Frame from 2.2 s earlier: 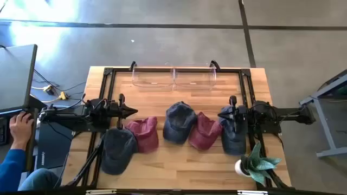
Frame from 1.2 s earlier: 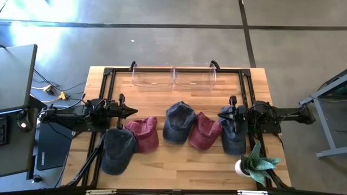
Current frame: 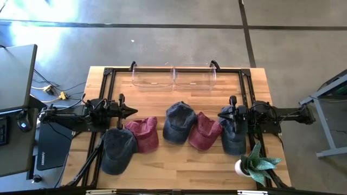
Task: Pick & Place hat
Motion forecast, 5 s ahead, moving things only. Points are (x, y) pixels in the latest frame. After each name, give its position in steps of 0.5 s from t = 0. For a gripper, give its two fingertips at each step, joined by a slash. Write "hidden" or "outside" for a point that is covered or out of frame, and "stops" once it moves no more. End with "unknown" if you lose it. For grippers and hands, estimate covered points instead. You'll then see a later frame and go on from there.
blue baseball cap: (179, 122) (179, 122) (179, 122) (179, 122) (179, 122) (179, 123) (178, 123) (178, 122) (179, 108) (179, 122) (177, 130)
robot's left gripper: (138, 112)/(138, 112) (138, 112)/(138, 112) (144, 114)/(144, 114) (175, 114)/(175, 118) (190, 103)/(190, 112) (185, 102)/(185, 110) (184, 102)/(184, 110) (182, 109)/(181, 113) (181, 98)/(181, 98) (183, 130)/(183, 130) (180, 147)/(178, 152)

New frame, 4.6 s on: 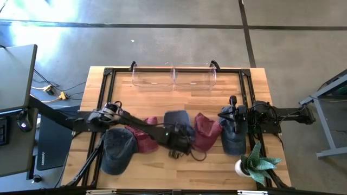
blue baseball cap: (178, 128) (177, 131) (175, 129) (173, 127) (173, 128) (176, 131) (178, 134) stops
robot's left gripper: (184, 138)/(183, 139) (177, 147)/(175, 154) (169, 128)/(170, 137) (161, 117)/(164, 124) (167, 125)/(169, 133) (189, 144)/(189, 148) (176, 135)/(176, 137) (179, 144)/(179, 144) (171, 139)/(171, 140) (174, 140)/(174, 140) (168, 136)/(168, 136)
robot's right gripper: (218, 115)/(218, 115) (218, 115)/(218, 115) (218, 115)/(218, 115) (218, 115)/(218, 115) (218, 115)/(218, 115) (218, 115)/(218, 115) (218, 115)/(218, 115) (218, 116)/(218, 116) (218, 115)/(218, 115) (216, 122)/(216, 121) (188, 145)/(188, 144)

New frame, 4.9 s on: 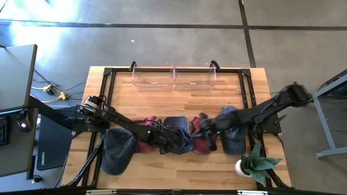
robot's left gripper: (168, 135)/(168, 135) (165, 141)/(165, 142) (172, 145)/(172, 145) (173, 148)/(171, 155) (171, 144)/(169, 152) (172, 146)/(172, 148) (169, 148)/(169, 148) (171, 144)/(168, 149) (177, 137)/(176, 144) (178, 146)/(177, 150) (177, 153)/(176, 154)
robot's right gripper: (191, 139)/(191, 138) (189, 140)/(189, 140) (190, 136)/(190, 136) (189, 145)/(189, 145) (186, 150)/(184, 145) (187, 147)/(185, 144) (187, 151)/(187, 150) (186, 145)/(185, 145) (186, 145)/(185, 145) (187, 147)/(187, 146) (188, 148)/(187, 147)

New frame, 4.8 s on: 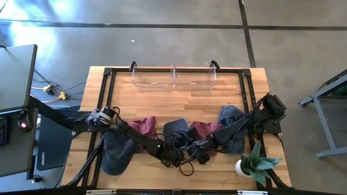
blue baseball cap: (178, 135) (177, 135) (176, 135) (171, 129) (171, 131) (173, 122) (186, 102) (194, 76) (209, 68) (213, 69) (209, 70)
robot's left gripper: (178, 151)/(178, 151) (176, 154)/(175, 155) (173, 145)/(173, 146) (170, 139)/(170, 139) (172, 141)/(171, 143) (162, 125)/(160, 134) (162, 125)/(162, 134) (173, 136)/(173, 147) stops
robot's right gripper: (188, 148)/(187, 147) (188, 147)/(187, 147) (187, 151)/(186, 147) (188, 150)/(185, 141) (181, 146)/(181, 145) (181, 131)/(181, 131) (191, 91)/(191, 91) (205, 65)/(205, 65) (218, 65)/(218, 65) (212, 65)/(212, 65) (208, 68)/(208, 68)

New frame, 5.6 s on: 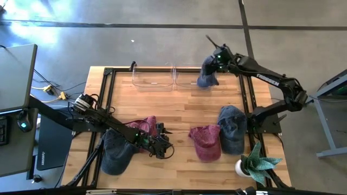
robot's right gripper: (209, 67)/(215, 65) (211, 79)/(214, 78) (211, 73)/(212, 72) (211, 91)/(213, 89) (210, 82)/(210, 82) (209, 87)/(210, 86) (210, 88)/(213, 86) (211, 83)/(211, 83) (209, 84)/(209, 83) (208, 125)/(209, 123) (209, 130)/(212, 124)

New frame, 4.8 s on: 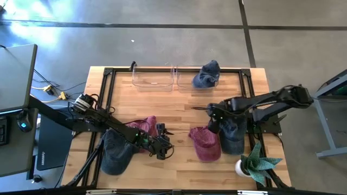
red baseball cap: (206, 142) (205, 144) (192, 128) (189, 146) (188, 110) (184, 132) (185, 132) (185, 132) (185, 132) (188, 131) (190, 130)
robot's left gripper: (174, 135)/(174, 146) (175, 135)/(175, 145) (168, 128)/(170, 138) (167, 144)/(167, 155) (165, 137)/(168, 147) (168, 147)/(167, 158) (171, 144)/(170, 155) (183, 149)/(180, 160) (179, 141)/(176, 151) (186, 143)/(183, 155) (198, 137)/(198, 145)
robot's right gripper: (210, 125)/(213, 119) (208, 133)/(210, 130) (195, 111)/(195, 111) (195, 144)/(195, 144) (193, 111)/(193, 111) (194, 146)/(194, 145) (203, 158)/(202, 151) (195, 146)/(195, 142) (201, 130)/(201, 130) (199, 132)/(199, 131) (205, 142)/(205, 142)

